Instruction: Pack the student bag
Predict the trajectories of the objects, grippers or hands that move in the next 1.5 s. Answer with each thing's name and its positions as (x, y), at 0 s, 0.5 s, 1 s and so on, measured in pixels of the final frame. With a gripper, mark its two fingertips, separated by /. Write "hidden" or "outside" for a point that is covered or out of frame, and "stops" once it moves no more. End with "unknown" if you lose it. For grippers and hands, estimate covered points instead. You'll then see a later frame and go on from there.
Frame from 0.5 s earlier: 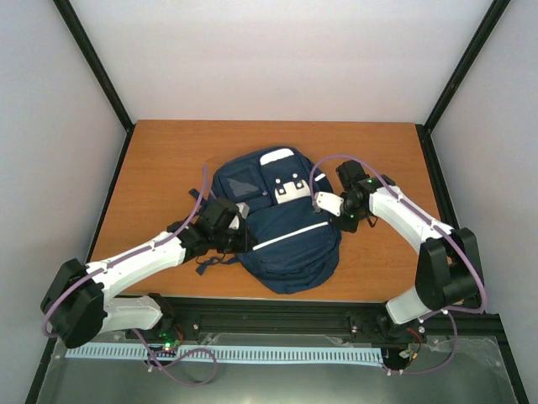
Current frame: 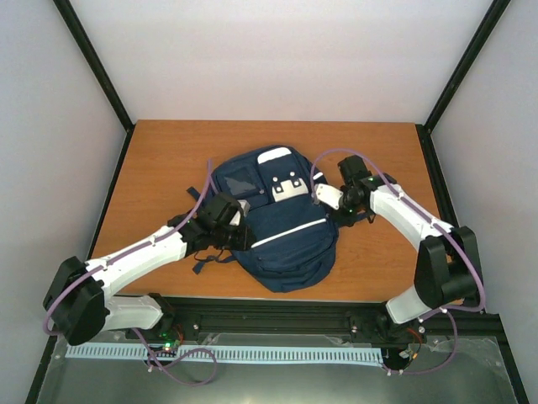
left gripper: (255, 238)/(250, 247) (245, 211)/(241, 234) (207, 200)/(206, 217) (203, 205)/(200, 219)
right gripper: (329, 215)/(333, 221) (363, 189)/(374, 209) (369, 184)/(373, 208) (377, 181)/(375, 206)

